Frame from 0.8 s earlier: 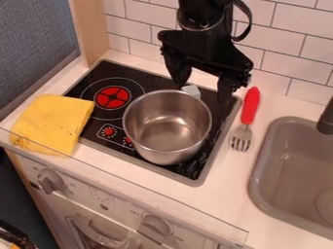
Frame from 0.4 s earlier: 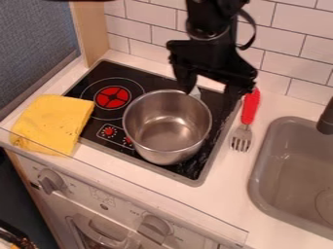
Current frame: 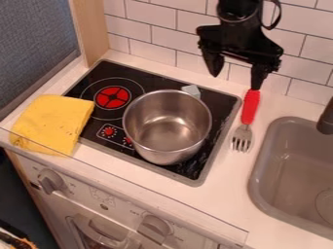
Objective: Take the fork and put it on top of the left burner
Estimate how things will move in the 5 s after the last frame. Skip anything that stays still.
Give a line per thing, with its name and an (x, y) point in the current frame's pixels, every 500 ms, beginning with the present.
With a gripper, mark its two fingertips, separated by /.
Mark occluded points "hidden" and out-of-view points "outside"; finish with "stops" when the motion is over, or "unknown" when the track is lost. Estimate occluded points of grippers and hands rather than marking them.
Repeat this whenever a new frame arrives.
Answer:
fork with red handle: (247, 120) (247, 120) (247, 120) (244, 120) (245, 121) (254, 113) (265, 87) (211, 59) (158, 58) (106, 56) (91, 77)
black robot gripper: (215, 76)/(256, 90) (225, 87)/(262, 100) (238, 102)/(272, 116) (247, 105)/(267, 112) (245, 106)/(264, 112) (253, 94)/(274, 101) (264, 64)/(287, 69) (208, 36)/(231, 39) (156, 37)/(179, 38) (105, 37)/(126, 38) (87, 61)/(106, 60)

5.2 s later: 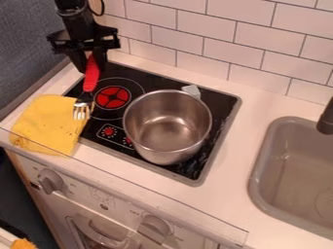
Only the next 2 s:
fork with red handle: (88, 87) (92, 101) (96, 103) stops
black robot gripper: (83, 73)/(101, 72) (85, 86)/(105, 83) (78, 90)/(110, 85) (76, 83)/(111, 79) (73, 60)/(111, 55)

